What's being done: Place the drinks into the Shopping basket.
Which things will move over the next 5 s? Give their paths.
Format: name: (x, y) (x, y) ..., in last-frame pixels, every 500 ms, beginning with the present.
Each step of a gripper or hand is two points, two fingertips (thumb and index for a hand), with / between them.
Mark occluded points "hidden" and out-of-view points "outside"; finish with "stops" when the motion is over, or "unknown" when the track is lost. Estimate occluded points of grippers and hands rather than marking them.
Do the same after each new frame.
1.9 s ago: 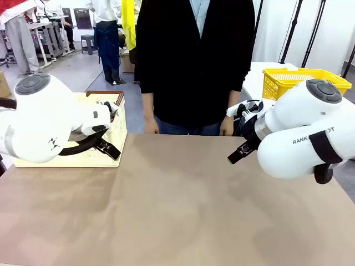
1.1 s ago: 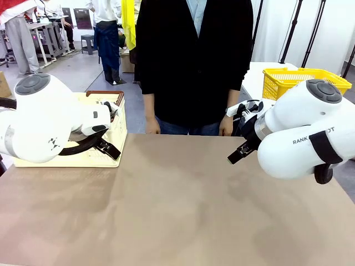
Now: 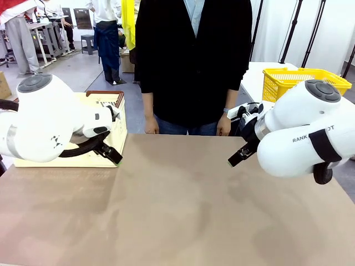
blue Pocari Sweat can: hidden hidden hidden hidden hidden (305, 62) (192, 99) (174, 132) (156, 165) (141, 192) (141, 192)
hand on the left: (157, 135)/(153, 141) (157, 134)/(153, 140) (158, 135)/(154, 141) (161, 135)/(158, 141) (165, 136)/(161, 143) (180, 131)/(176, 135) (196, 100)/(199, 109) (181, 133)/(173, 141) (167, 166)/(147, 174) (156, 187)/(130, 194) (161, 155)/(146, 161)
hand on the right: (217, 135)/(222, 139) (217, 135)/(222, 139) (220, 135)/(224, 139) (292, 75)/(298, 71) (303, 85)/(311, 83) (301, 57)/(312, 48) (192, 88)/(200, 103) (207, 105)/(213, 115) (222, 122)/(227, 128) (231, 135)/(236, 138) (220, 135)/(224, 138)
robot's left gripper: (119, 167)/(101, 156) (106, 168)/(95, 172) outside outside outside stops
robot's right gripper: (248, 155)/(230, 166) (262, 169)/(245, 160) outside outside stops

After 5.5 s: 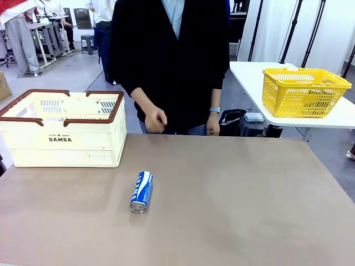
blue Pocari Sweat can: (141, 192) (141, 192) (141, 192) (141, 192) (141, 192) (141, 192) (141, 192) (141, 192) (141, 193) (95, 205) (19, 162)
green Chilsung cider can: hidden hidden hidden hidden hidden (310, 65) (245, 74) (212, 75) (216, 122) (243, 180) (282, 203)
hand on the left: (166, 124)/(161, 129) (158, 128)/(154, 133) (151, 132)/(146, 137) (146, 135)/(141, 141) (163, 135)/(158, 141) (165, 134)/(162, 139) (201, 98)/(205, 110) (203, 75)/(208, 91) (216, 112)/(215, 130) (241, 163)/(243, 183) (281, 191)/(291, 206)
hand on the right: (208, 134)/(212, 137) (222, 119)/(228, 121) (237, 104)/(243, 104) (270, 76)/(278, 73) (306, 83)/(317, 83) (306, 65)/(316, 58) (249, 62)/(247, 73) (224, 68)/(212, 78) (225, 130)/(229, 135) (225, 130)/(226, 132) (232, 117)/(234, 122)
robot's left gripper: outside (19, 88)/(11, 119) (20, 101)/(11, 129) (124, 169)/(96, 174) (133, 174)/(105, 177) (150, 175)/(122, 175) (154, 197)/(127, 195) (154, 197)/(130, 194) (151, 198)/(136, 196) (109, 212)/(95, 205) (22, 176)/(8, 168)

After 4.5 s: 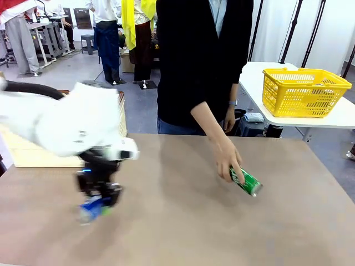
blue Pocari Sweat can: (95, 205) (19, 162) (28, 141) (37, 120) (46, 99) (56, 106) (64, 114) hidden (74, 151) (83, 151) (99, 152)
green Chilsung cider can: (243, 180) (282, 203) stops
hand on the left: (241, 163)/(243, 183) (281, 191)/(291, 206) (280, 192)/(289, 207) (279, 192)/(286, 208) (278, 192)/(283, 209) (265, 175)/(265, 189) (224, 140)/(222, 149) (159, 126)/(156, 131) (139, 133)/(136, 138) (142, 134)/(138, 140) (145, 135)/(140, 141)
hand on the right: (225, 130)/(226, 132) (232, 117)/(234, 122) (231, 118)/(233, 123) (230, 118)/(232, 124) (230, 119)/(231, 125) (228, 126)/(230, 131) (224, 133)/(228, 136) (210, 134)/(215, 137) (202, 134)/(207, 137) (204, 134)/(209, 137) (208, 134)/(212, 137)
robot's left gripper: (109, 212)/(95, 205) (22, 176)/(8, 168) (25, 180)/(11, 172) (31, 130)/(15, 125) (56, 102)/(40, 102) (68, 113)/(54, 113) (71, 119)/(57, 119) (79, 132)/(66, 132) (80, 136)/(66, 136) (82, 129)/(60, 130) (60, 102)/(35, 105)

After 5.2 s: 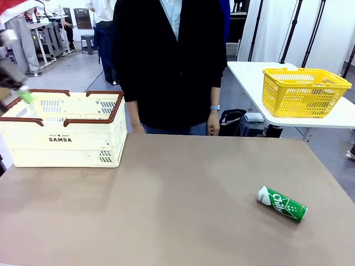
blue Pocari Sweat can: hidden hidden hidden hidden hidden hidden hidden hidden (306, 78) (287, 75) (260, 78)
hand on the left: (146, 136)/(141, 142) (157, 135)/(152, 141) (160, 136)/(155, 142) (162, 136)/(158, 142) (163, 136)/(158, 142) (163, 136)/(159, 142) (169, 137)/(164, 143) (169, 137)/(165, 143) (169, 137)/(165, 143) (170, 135)/(166, 141) (173, 129)/(171, 136)
hand on the right: (209, 134)/(214, 136) (216, 134)/(221, 136) (219, 135)/(224, 137) (220, 135)/(225, 137) (221, 135)/(225, 137) (220, 127)/(221, 132) (300, 88)/(309, 89) (314, 90)/(323, 91) (308, 77)/(316, 71) (285, 68)/(296, 69) (262, 74)/(274, 80)
robot's left gripper: (32, 102)/(8, 110) outside outside stops
robot's right gripper: outside outside outside outside outside outside/(339, 135) (306, 182)/(277, 173) (307, 183)/(277, 176) (305, 183)/(281, 183) (297, 172)/(295, 188) (293, 166)/(292, 184)

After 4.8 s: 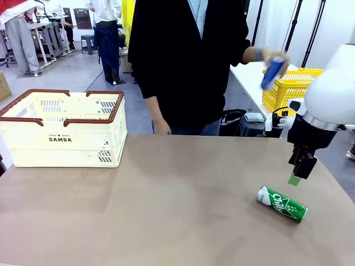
green Chilsung cider can: (282, 204) (282, 204) (282, 204) (282, 204) (282, 204) (266, 197) (246, 187) (226, 177) (304, 144) hidden hidden
blue Pocari Sweat can: (272, 73) (242, 84) (212, 95) (187, 105) (187, 106) (184, 119) (180, 136) (176, 152) (179, 162) stops
hand on the left: (171, 134)/(168, 140) (177, 122)/(176, 130) (182, 110)/(185, 120) (187, 101)/(192, 113) (187, 102)/(191, 115) (186, 116)/(187, 129) (186, 134)/(181, 146) (185, 152)/(175, 163) (188, 164)/(178, 173) (179, 136)/(176, 144) (165, 131)/(164, 137)
hand on the right: (268, 64)/(282, 70) (252, 89)/(263, 95) (236, 114)/(243, 119) (221, 135)/(226, 138) (213, 136)/(217, 141) (214, 136)/(218, 140) (217, 135)/(221, 139) (221, 134)/(224, 137) (221, 135)/(225, 137) (218, 135)/(222, 138) (213, 134)/(217, 138)
robot's right gripper: (293, 165)/(292, 183) (291, 165)/(289, 182) (286, 181)/(283, 197) (279, 202)/(278, 218) (277, 206)/(276, 218) (278, 212)/(277, 218) (275, 212)/(274, 217) (217, 179)/(213, 182) (281, 145)/(276, 144) outside (354, 171)/(353, 167)

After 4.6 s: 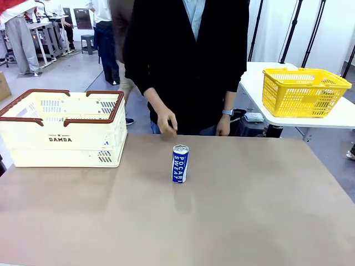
green Chilsung cider can: hidden hidden hidden (233, 212) (224, 215) (174, 228) (149, 221) (145, 213) (143, 214) (141, 218) (140, 220)
hand on the left: (176, 129)/(175, 136) (163, 131)/(161, 137) (149, 133)/(146, 139) (138, 134)/(134, 140) (139, 133)/(136, 139) (145, 133)/(142, 139) (155, 133)/(152, 139) outside outside outside outside
hand on the right: (217, 135)/(221, 138) (212, 134)/(216, 138) (206, 134)/(211, 138) (202, 134)/(207, 137) (202, 134)/(207, 137) outside (220, 134)/(224, 137) outside outside outside outside
robot's right gripper: outside (342, 171)/(340, 167) (257, 191)/(257, 193) (220, 225)/(222, 230) (215, 225)/(215, 232) (168, 240)/(160, 251) (147, 226)/(138, 235) (142, 216)/(133, 223) (143, 216)/(131, 225) (146, 209)/(125, 224) (146, 209)/(124, 224)

